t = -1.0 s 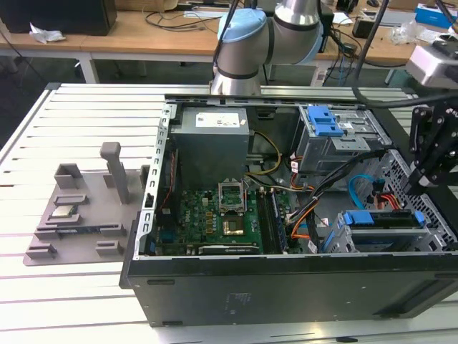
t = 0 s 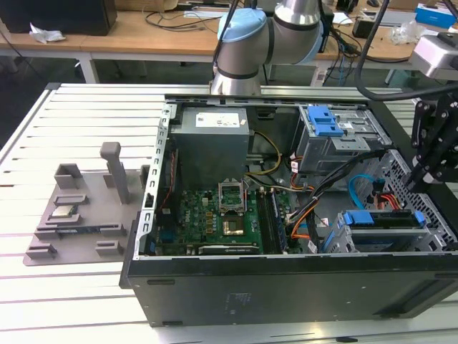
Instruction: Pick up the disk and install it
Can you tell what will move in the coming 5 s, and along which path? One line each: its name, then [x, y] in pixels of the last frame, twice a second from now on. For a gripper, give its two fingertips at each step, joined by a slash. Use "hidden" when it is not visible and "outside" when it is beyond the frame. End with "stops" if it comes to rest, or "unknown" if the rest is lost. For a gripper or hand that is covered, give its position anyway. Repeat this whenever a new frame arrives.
blue SATA cable: [363, 189] [363, 189] [363, 189] [363, 189] [363, 189] [364, 191] [365, 192] [367, 194] [367, 194] stops
gripper: [413, 186]/[413, 187] [406, 177]/[415, 191] [379, 175]/[387, 189] [376, 176]/[384, 190] [379, 182]/[381, 184] [382, 186]/[382, 186] [385, 193]/[385, 193] [388, 198]/[388, 199] [389, 204]/[389, 204] [390, 207]/[390, 207] [391, 208]/[391, 209]

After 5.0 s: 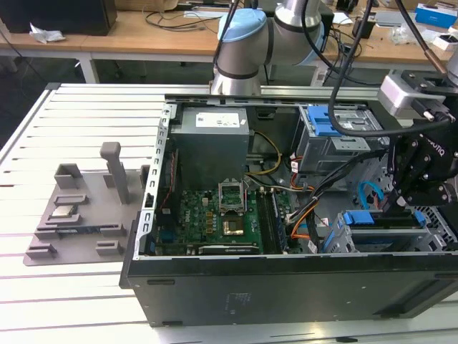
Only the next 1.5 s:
gripper: [391, 208]/[391, 209] [390, 211]/[390, 211] [389, 208]/[391, 212] [396, 192]/[398, 196]

